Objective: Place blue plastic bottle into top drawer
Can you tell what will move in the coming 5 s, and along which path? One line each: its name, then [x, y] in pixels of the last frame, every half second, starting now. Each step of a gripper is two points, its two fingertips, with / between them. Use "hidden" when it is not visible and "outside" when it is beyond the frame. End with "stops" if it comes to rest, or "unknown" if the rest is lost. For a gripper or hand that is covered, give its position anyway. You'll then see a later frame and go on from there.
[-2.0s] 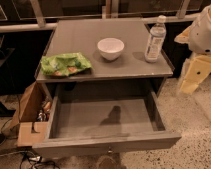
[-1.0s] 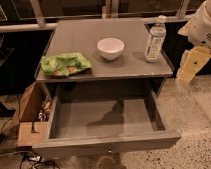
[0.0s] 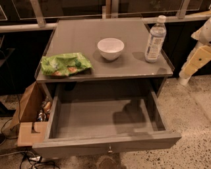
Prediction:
robot gripper: [183, 77]/[183, 70] [182, 75]/[183, 68] [181, 74]/[183, 67] [175, 74]/[177, 67] [161, 72]/[163, 64] [160, 71]/[162, 63] [159, 68]/[160, 60] [158, 59]/[160, 52] [157, 57]/[158, 49] [155, 58]/[156, 50] [150, 58]/[151, 50]

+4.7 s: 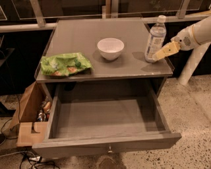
clear plastic bottle with blue label: [156, 41] [156, 40] [155, 41] [153, 41] [153, 41] [153, 41] [154, 39] [157, 37] [160, 35] [164, 37] [172, 45]
robot gripper: [154, 58]/[156, 50] [147, 58]/[149, 49] [145, 57]/[147, 49] [145, 56]/[147, 49] [145, 55]/[147, 50] [145, 55]/[147, 49] [147, 53]/[149, 48] [149, 52]/[151, 47] [151, 52]/[153, 46] [155, 54]/[157, 48] [162, 62]/[163, 55]

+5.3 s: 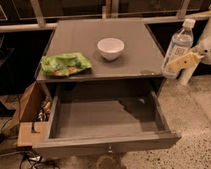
clear plastic bottle with blue label: [178, 51] [176, 55] [174, 63] [172, 69] [170, 71] [167, 74] [165, 77] [158, 88] [156, 92] [153, 94] [146, 99]
robot gripper: [167, 67]/[168, 60] [166, 71]/[167, 65] [165, 81]/[166, 74] [165, 87]/[166, 81] [162, 88]/[163, 82] [158, 90]/[159, 84] [156, 93]/[157, 86] [149, 102]/[150, 96] [147, 106]/[148, 99] [144, 108]/[145, 101] [137, 112]/[138, 105]

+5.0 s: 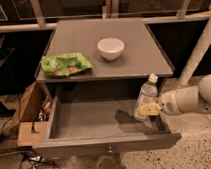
clear plastic bottle with blue label: [146, 99] [144, 101] [141, 103] [139, 105] [137, 106] [136, 106] [136, 105] [139, 106] [142, 108] [144, 108] [145, 109]
robot gripper: [137, 112]/[138, 105] [135, 113]/[136, 107] [131, 114]/[133, 108] [128, 115]/[130, 109] [127, 115]/[128, 109] [126, 115]/[127, 109] [125, 113]/[127, 107] [128, 113]/[129, 107] [130, 115]/[132, 109] [133, 115]/[135, 109] [134, 115]/[136, 110]

